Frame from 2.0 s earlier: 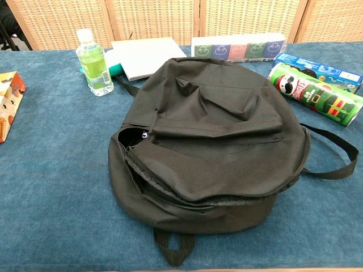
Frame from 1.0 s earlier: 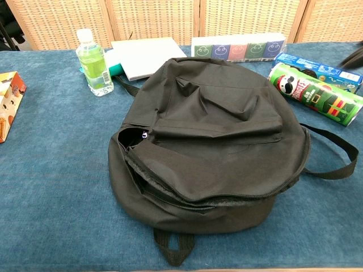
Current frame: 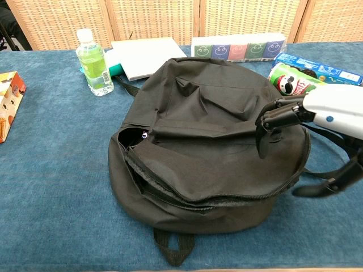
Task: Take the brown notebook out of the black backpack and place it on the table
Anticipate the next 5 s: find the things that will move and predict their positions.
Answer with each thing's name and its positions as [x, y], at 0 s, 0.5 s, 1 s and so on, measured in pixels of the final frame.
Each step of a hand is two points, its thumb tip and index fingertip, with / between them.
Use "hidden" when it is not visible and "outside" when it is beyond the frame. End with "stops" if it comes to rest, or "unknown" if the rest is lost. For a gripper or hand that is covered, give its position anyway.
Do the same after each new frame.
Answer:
black backpack: [208, 147] [208, 147] [207, 144] [207, 139] [206, 132] [205, 128] [205, 126] [206, 125] [207, 123] [208, 121] [210, 120]
left robot hand: outside outside outside outside [19, 107]/[41, 37] [103, 133]/[136, 69] [147, 154]/[185, 98] [179, 172]/[216, 124] [192, 186]/[231, 142] [198, 190]/[240, 147] [209, 183]/[250, 146]
right robot hand: [293, 193]/[262, 158] [270, 140]/[260, 123] [255, 84]/[255, 74] [253, 57]/[257, 47] [249, 38]/[255, 28] [249, 28]/[254, 17] [251, 22]/[257, 11] [255, 21]/[260, 9] [263, 14]/[268, 3] [269, 9]/[274, 0] [275, 4]/[280, 0]

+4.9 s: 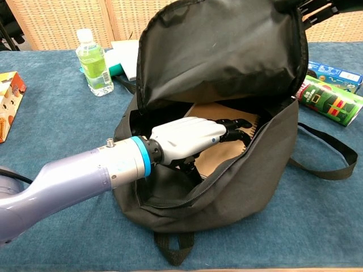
black backpack: [209, 120] [210, 119] [214, 116] [218, 112] [221, 111] [221, 111] [217, 115] [222, 117] [222, 121] [221, 127] [220, 131]
brown spiral notebook: [210, 138] [210, 134] [214, 123] [214, 115] [210, 110] [201, 105] [202, 103] [198, 90] [128, 59] [48, 76] [35, 96]
left robot hand: [208, 184]/[250, 146] [213, 180]/[251, 145] [222, 166]/[251, 142] [228, 150]/[247, 139] [221, 133]/[237, 132] [201, 104]/[219, 112] [199, 67]/[217, 83] [179, 29]/[191, 50] [92, 7]/[107, 15] [20, 15]/[32, 22] [15, 36]/[24, 13]
right robot hand: [273, 4]/[278, 0] [279, 2]/[284, 0] [286, 1]/[291, 0] [293, 0]/[299, 0] [301, 4]/[307, 0] [309, 18]/[316, 9] [300, 33]/[308, 23] [309, 43]/[317, 34] [309, 52]/[317, 43] [304, 61]/[311, 51] [302, 69]/[309, 56]

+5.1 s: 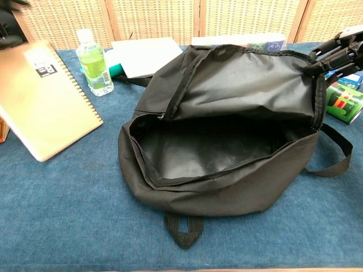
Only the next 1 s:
brown spiral notebook: [41, 96] [55, 116] [55, 116]
right robot hand: [303, 71]/[310, 57] [320, 101]/[297, 43] outside

